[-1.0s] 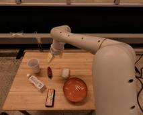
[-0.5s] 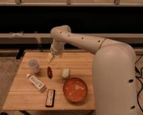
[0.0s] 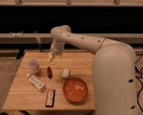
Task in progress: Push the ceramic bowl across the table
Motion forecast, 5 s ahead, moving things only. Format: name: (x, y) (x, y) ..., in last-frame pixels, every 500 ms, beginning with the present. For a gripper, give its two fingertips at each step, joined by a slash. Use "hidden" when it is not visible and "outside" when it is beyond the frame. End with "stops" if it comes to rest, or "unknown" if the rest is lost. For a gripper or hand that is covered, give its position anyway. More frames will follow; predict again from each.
robot's right gripper: (49, 63)/(60, 58) (49, 63)/(60, 58) (49, 63)/(60, 58) (49, 63)/(60, 58) (50, 65)/(61, 59) (53, 76)/(65, 70) (60, 82)/(72, 77) (62, 85)/(74, 81) (61, 86)/(73, 82) (61, 85)/(73, 81) (64, 83)/(75, 79)

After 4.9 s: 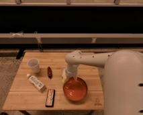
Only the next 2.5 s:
orange ceramic bowl: (75, 89) (75, 85) (76, 80) (76, 76) (75, 74) (75, 72)
small white block: (65, 73) (65, 73) (64, 73) (63, 72) (63, 72) (63, 71)
robot's right gripper: (63, 83)/(75, 80) (64, 80)/(76, 77) (64, 77)/(75, 73) (62, 71)/(73, 68) (61, 68)/(71, 64) (60, 65)/(70, 60)

